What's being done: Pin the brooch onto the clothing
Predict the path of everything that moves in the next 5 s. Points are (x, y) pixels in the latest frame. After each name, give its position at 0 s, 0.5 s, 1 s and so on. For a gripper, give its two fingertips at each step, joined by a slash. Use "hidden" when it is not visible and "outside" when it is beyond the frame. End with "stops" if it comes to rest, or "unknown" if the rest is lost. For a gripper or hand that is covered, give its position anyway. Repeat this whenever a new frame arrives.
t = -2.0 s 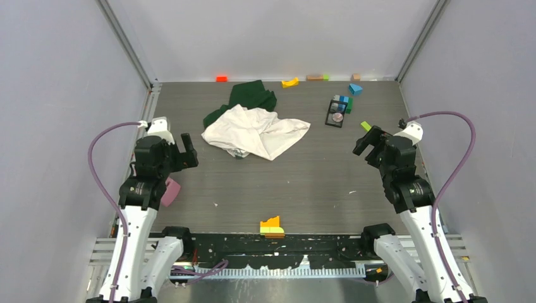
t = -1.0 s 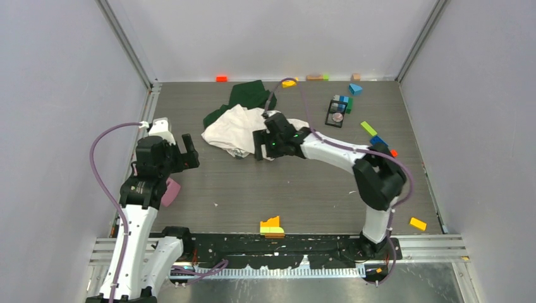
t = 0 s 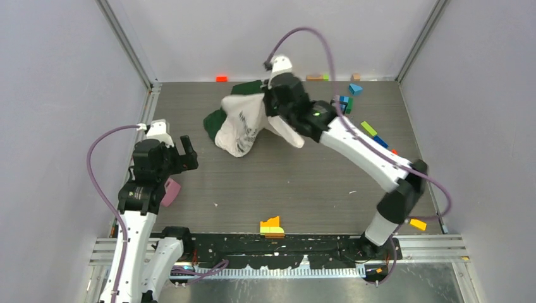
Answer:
white and green T-shirt: (250, 120) (293, 155) (312, 171) (312, 172) (312, 172) (273, 166) (263, 173) (264, 177) (265, 177) stops
robot's left gripper: (169, 157)/(195, 153) (188, 156)/(211, 153) (225, 173)/(245, 170) (239, 160)/(258, 154) (254, 154)/(255, 153) (216, 119)/(217, 119) (196, 149)/(197, 149) (190, 155)/(190, 155) (189, 155)/(190, 155) (184, 155)/(184, 155) (183, 156)/(183, 156)
robot's right gripper: (267, 99)/(267, 99) (346, 97)/(347, 97) (352, 156)/(353, 156) (356, 165)/(357, 165) (342, 162)/(342, 162) (317, 158)/(317, 158) (311, 205)/(334, 208) (281, 141)/(303, 136) (290, 130)/(294, 128) (337, 129)/(343, 128) (292, 127)/(310, 125)

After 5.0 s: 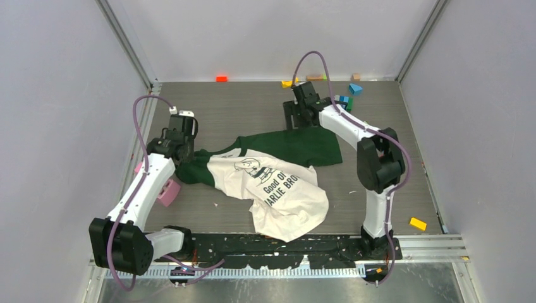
white and green T-shirt: (269, 175) (265, 171) (259, 165) (251, 157) (234, 94) (241, 130) (246, 152) (249, 165) stops
robot's left gripper: (183, 156)/(183, 156) (183, 156)/(183, 156) (182, 156)/(182, 156) (164, 125)/(165, 125) (115, 72)/(116, 72) (113, 73)/(114, 74) (179, 71)/(180, 71) (179, 100)/(204, 101) (183, 114)/(209, 112) (176, 135)/(203, 133) (172, 136)/(198, 135)
robot's right gripper: (290, 127)/(307, 124) (271, 135)/(288, 129) (277, 133)/(278, 133) (294, 94)/(294, 94) (352, 33)/(352, 33) (361, 41)/(361, 41) (314, 58)/(315, 58) (293, 91)/(311, 90) (318, 106)/(338, 107) (335, 118)/(350, 122) (335, 114)/(349, 119)

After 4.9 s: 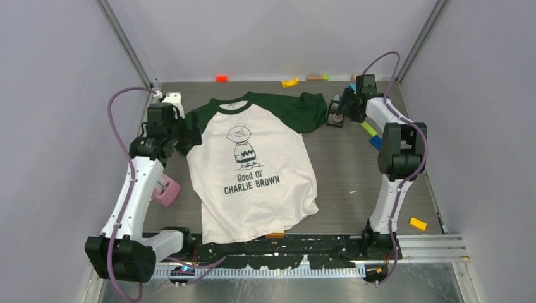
round brooch: (338, 117) (338, 117) (339, 117) (340, 117) (341, 115) (341, 110) (328, 107) (276, 125) hidden hidden hidden
robot's left gripper: (172, 136)/(199, 135) (173, 137)/(197, 135) (174, 137)/(197, 135) (174, 137)/(197, 136) (174, 137)/(197, 136) (174, 136)/(197, 135) (216, 131)/(236, 137) (259, 137)/(279, 153) (262, 132)/(274, 141) (269, 136)/(270, 136) (267, 150)/(268, 151)
robot's right gripper: (337, 114)/(351, 120) (332, 114)/(345, 119) (333, 114)/(345, 119) (338, 116)/(347, 119) (342, 118)/(346, 119) (345, 113)/(345, 113) (325, 103)/(325, 103) (279, 124)/(279, 124) (274, 127)/(274, 127) (273, 129)/(274, 129) (295, 121)/(310, 130)

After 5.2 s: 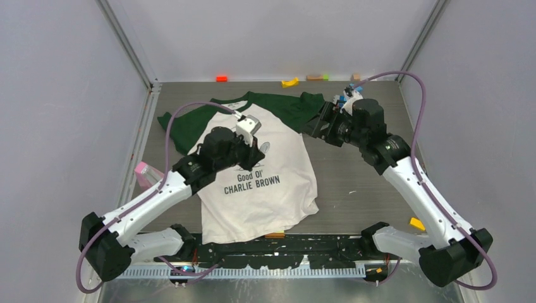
round brooch: (265, 147) (265, 163) (264, 152) (263, 150) (262, 149) (265, 154) (269, 163) stops
robot's left gripper: (264, 155)/(265, 155) (265, 171)/(266, 172) (266, 160)/(266, 160) (266, 158)/(267, 158) (265, 158)/(268, 161) (257, 157)/(263, 164) (262, 159)/(265, 163) (264, 161)/(266, 164) (265, 164)/(265, 164) (264, 161)/(264, 161) (264, 160)/(264, 160)
robot's right gripper: (300, 128)/(316, 134) (279, 151)/(284, 148) (272, 152)/(274, 150) (269, 153)/(270, 152) (269, 150)/(269, 150) (272, 156)/(272, 156) (275, 164)/(275, 164) (275, 165)/(275, 165) (275, 165)/(275, 165) (273, 163)/(273, 161) (272, 162)/(273, 160)

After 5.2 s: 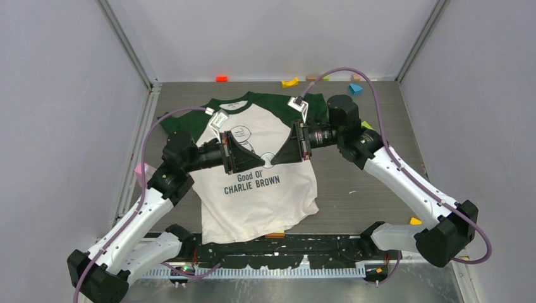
round brooch: (267, 160) (267, 160) (266, 161) (266, 160) (256, 148) (241, 131) (230, 115) (227, 114) (229, 116) (239, 123) hidden
robot's left gripper: (264, 160)/(264, 160) (264, 160)/(264, 160) (263, 161)/(263, 162) (263, 160)/(263, 160) (258, 154)/(258, 154) (239, 141)/(240, 141) (227, 114)/(228, 114) (225, 115)/(225, 115) (224, 116)/(225, 116) (238, 122)/(238, 122) (247, 126)/(248, 126)
robot's right gripper: (272, 161)/(272, 160) (270, 160)/(270, 159) (268, 161)/(269, 161) (267, 161)/(268, 160) (268, 159)/(273, 153) (285, 137)/(302, 136) (280, 140)/(296, 138) (263, 125)/(274, 123) (266, 127)/(272, 126) stops

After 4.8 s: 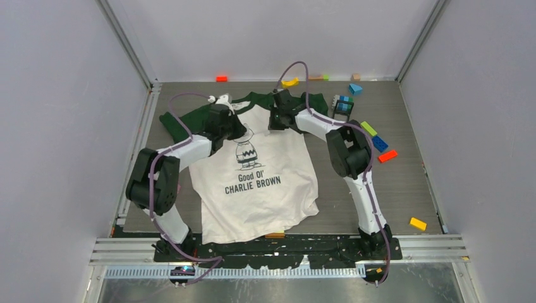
round brooch: (246, 131) hidden hidden hidden hidden hidden hidden hidden (260, 122) stops
robot's left gripper: (244, 129)/(245, 129) (251, 123)/(251, 123) (255, 126)/(255, 126) (257, 126)/(257, 126) (258, 129)/(258, 128) (259, 129)/(259, 129) (259, 127)/(260, 127) (262, 124)/(262, 124) (259, 122)/(259, 121) (258, 125)/(258, 125) (250, 126)/(250, 126)
robot's right gripper: (270, 128)/(270, 128) (265, 124)/(265, 124) (264, 121)/(264, 121) (262, 122)/(262, 122) (261, 125)/(264, 125) (262, 128)/(269, 128) (267, 132)/(267, 132) (268, 134)/(268, 134) (281, 133)/(289, 133) (281, 138)/(289, 135) (267, 136)/(278, 135)

